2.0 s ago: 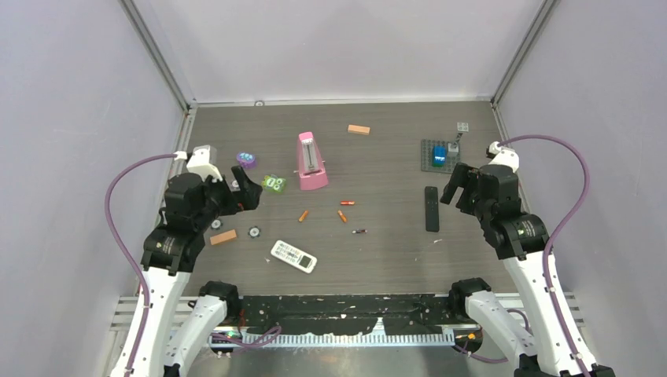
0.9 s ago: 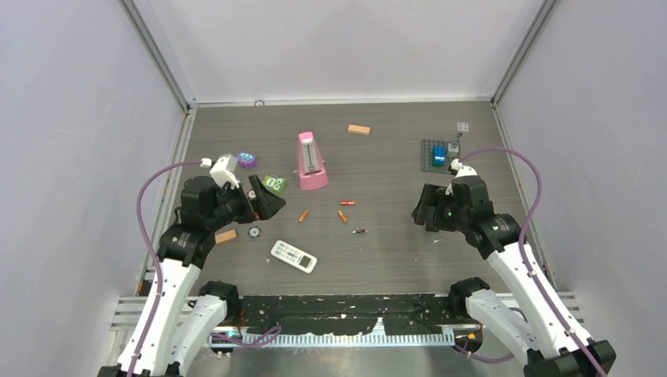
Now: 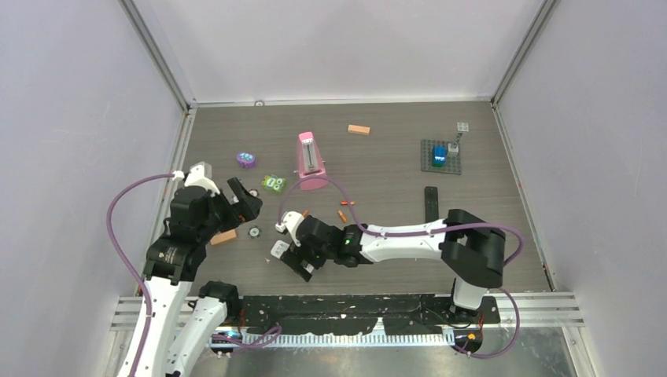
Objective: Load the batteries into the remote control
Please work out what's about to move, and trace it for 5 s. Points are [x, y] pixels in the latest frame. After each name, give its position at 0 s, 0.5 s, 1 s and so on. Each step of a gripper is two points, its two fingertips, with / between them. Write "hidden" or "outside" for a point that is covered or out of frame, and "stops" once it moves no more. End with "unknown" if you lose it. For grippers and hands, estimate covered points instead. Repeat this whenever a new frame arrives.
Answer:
white remote control: [294, 256] [294, 256] [306, 240] [309, 229] [304, 235] [297, 227] [295, 228] [292, 231] [291, 229] [295, 227] [315, 230]
robot's left gripper: [232, 212]/[261, 200] [226, 211]/[256, 199] [234, 210]/[262, 200] [274, 215]/[292, 207] [292, 214]/[303, 209] [293, 211]/[296, 205] [290, 211]/[294, 203] [283, 221]/[289, 209] [282, 223]/[288, 211] [281, 224]/[292, 209] [290, 192]/[303, 206]
robot's right gripper: [297, 270]/[313, 244] [297, 269]/[309, 250] [310, 263]/[319, 249] [310, 241]/[318, 235] [305, 241]/[309, 242] [298, 228]/[300, 235] [295, 224]/[298, 233] [292, 229]/[307, 222] [292, 250]/[306, 234] [302, 240]/[307, 235] [334, 245]/[336, 238]

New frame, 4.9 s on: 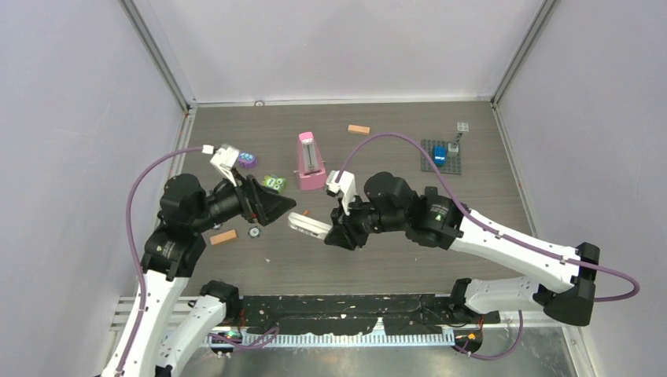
white remote control: [312, 227] [322, 237] [327, 239] [329, 230] [328, 200] [326, 187] [324, 192] [319, 208] [314, 202] [302, 189] [293, 184]
white battery cover: hidden hidden hidden [320, 228] [319, 211] [317, 201] [317, 207] [316, 225] [314, 220] [308, 207] [301, 202]
robot's left gripper: [280, 193]/[296, 200] [321, 217]/[321, 235] [327, 239]/[326, 253] [325, 240]/[325, 247] [333, 204]/[333, 208] [331, 193]/[330, 194] [322, 193]/[326, 206] [327, 219]/[327, 223] [328, 207]/[329, 209] [312, 188]/[313, 189] [308, 186]/[308, 186]
robot's right gripper: [326, 240]/[329, 233] [345, 250]/[347, 242] [340, 247]/[341, 239] [339, 248]/[344, 225] [339, 209]/[354, 196] [330, 176]/[335, 173] [328, 180]/[330, 178] [317, 203]/[318, 199] [320, 215]/[326, 198] [306, 218]/[314, 203] [295, 211]/[296, 208]

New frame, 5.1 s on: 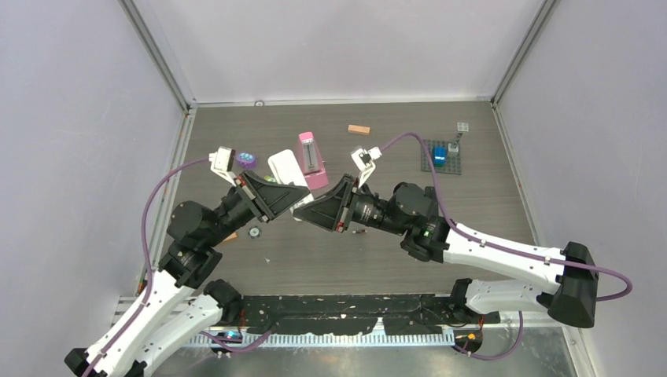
white remote control: [293, 184] [308, 206] [317, 228] [319, 239] [318, 239] [320, 238] [319, 244] [316, 250] [315, 250] [314, 248] [310, 245]
white battery cover: [301, 202] [319, 222] [330, 240] [332, 249] [332, 248] [333, 244] [330, 247] [327, 254] [326, 254] [325, 252] [321, 246]
robot's left gripper: [308, 186]/[308, 186] [299, 193]/[303, 201] [308, 218]/[307, 232] [311, 230]/[311, 237] [312, 233]/[312, 237] [314, 228]/[317, 228] [313, 238]/[316, 236] [310, 245]/[314, 243] [309, 245]/[312, 244] [308, 243]/[312, 242] [307, 238]/[311, 236]
robot's right gripper: [295, 212]/[296, 209] [311, 230]/[313, 225] [338, 257]/[338, 250] [336, 263]/[336, 256] [335, 263]/[336, 254] [345, 231]/[360, 223] [329, 242]/[341, 242] [323, 243]/[336, 245] [322, 248]/[336, 250] [320, 245]/[332, 249] [320, 241]/[327, 248]

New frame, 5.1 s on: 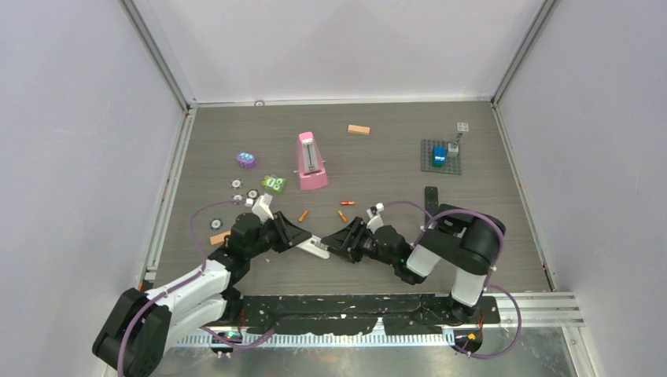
white remote control: [310, 245] [304, 243] [290, 240] [290, 238] [309, 238] [316, 243] [314, 235] [311, 222] [306, 221] [282, 219] [260, 219]
white battery cover: [321, 246] [316, 241] [326, 244] [335, 248] hidden hidden hidden hidden hidden [335, 248] [335, 248]
robot's left gripper: [307, 237]/[310, 235] [301, 235]/[306, 234] [288, 230]/[293, 228] [282, 231]/[288, 231] [312, 229]/[315, 232] [319, 237]/[319, 243] [318, 231]/[318, 241] [313, 206]/[315, 211] [314, 204]/[315, 206] [280, 199]/[285, 199] [257, 204]/[263, 203]
robot's right gripper: [320, 241]/[326, 248] [320, 239]/[324, 247] [328, 225]/[332, 232] [333, 223]/[350, 224] [328, 255]/[339, 235] [326, 275]/[327, 259] [317, 267]/[317, 261] [307, 249]/[308, 244] [304, 250]/[304, 246] [321, 230]/[334, 222] [315, 219]/[333, 218]

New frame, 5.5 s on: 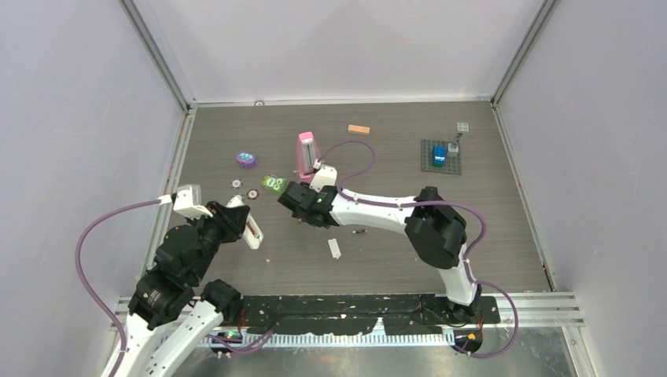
white remote control: [246, 222] [240, 225] [240, 225] [267, 222] [295, 218] [302, 219] [302, 221] stops
orange battery: [303, 216] hidden hidden hidden [324, 212] [310, 223] [306, 228] stops
robot's left gripper: [241, 206]/[247, 205] [234, 209]/[240, 207] [234, 209]/[241, 208] [259, 212]/[264, 212] [295, 200]/[299, 199] [299, 202]/[302, 200] [301, 205]/[303, 202] stops
robot's right gripper: [302, 211]/[319, 214] [300, 212]/[312, 214] [307, 214]/[309, 214] [332, 214]/[334, 214] [330, 194]/[332, 194] [302, 213]/[304, 212] [300, 215]/[302, 213] [303, 219]/[305, 217] [305, 224]/[308, 221] [301, 228]/[311, 220] [310, 221]/[330, 215]

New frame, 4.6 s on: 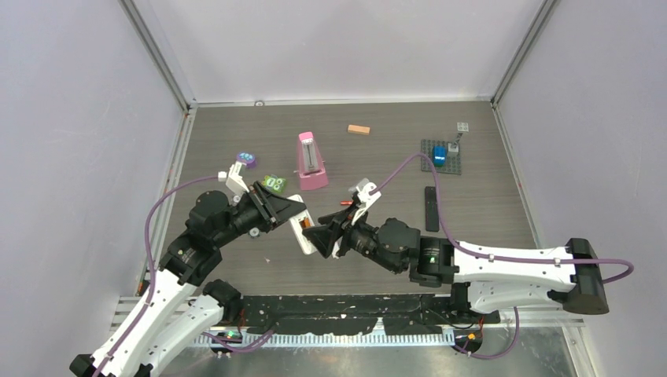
robot's right gripper: [304, 230]/[318, 218] [306, 225]/[327, 221] [303, 230]/[315, 238] [311, 223]/[317, 234] [309, 222]/[313, 234] [308, 225]/[311, 233] [305, 228]/[308, 234] [308, 231]/[311, 234] [309, 235]/[318, 238] [308, 244]/[319, 241] [308, 244]/[318, 242]

